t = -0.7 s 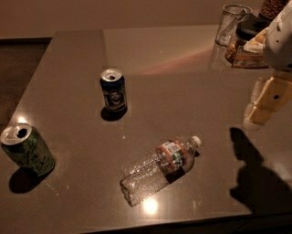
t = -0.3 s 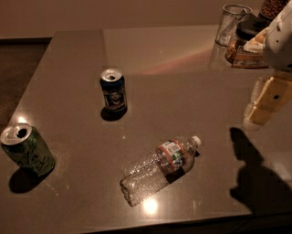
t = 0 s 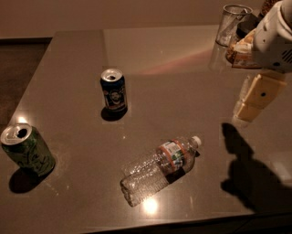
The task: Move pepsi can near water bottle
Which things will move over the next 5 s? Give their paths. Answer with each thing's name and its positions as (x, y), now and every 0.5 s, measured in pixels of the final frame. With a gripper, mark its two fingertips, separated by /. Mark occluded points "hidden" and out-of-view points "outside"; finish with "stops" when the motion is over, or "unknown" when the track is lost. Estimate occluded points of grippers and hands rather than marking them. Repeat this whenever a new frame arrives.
blue pepsi can: (114, 91) (114, 91) (114, 91) (114, 91) (114, 91) (114, 91) (117, 90) (123, 93) (134, 104) (146, 112) (153, 116)
robot gripper: (238, 123)/(234, 49) (215, 119)/(213, 52) (188, 113)/(189, 56) (155, 117)/(154, 63) (126, 118)/(125, 66) (111, 108)/(111, 71) (109, 100)/(111, 73) (115, 98)/(118, 77) (127, 109)/(130, 84) (139, 120)/(142, 91) (147, 123)/(150, 95)

